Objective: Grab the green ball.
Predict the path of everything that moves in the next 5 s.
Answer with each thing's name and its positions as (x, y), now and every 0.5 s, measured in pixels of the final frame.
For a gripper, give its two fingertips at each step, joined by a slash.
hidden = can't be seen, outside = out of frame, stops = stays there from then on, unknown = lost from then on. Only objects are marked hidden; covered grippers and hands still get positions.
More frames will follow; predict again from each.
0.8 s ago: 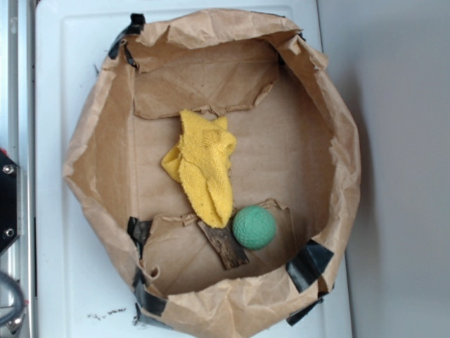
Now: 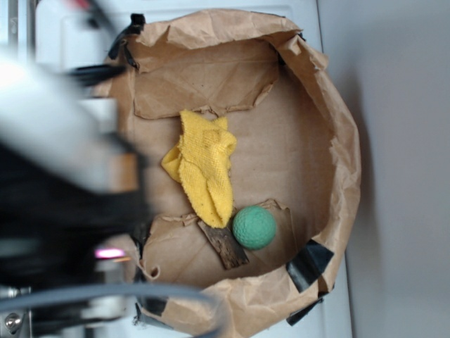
black robot gripper: (105, 225)/(105, 173) (144, 222)/(144, 170) (224, 229)/(224, 180) (234, 228)/(234, 183) (223, 249)/(226, 198) (216, 257)/(220, 205) (228, 249)/(237, 207) (252, 235)/(262, 198) (253, 248)/(263, 208) (243, 268)/(251, 221) (250, 264)/(255, 215)

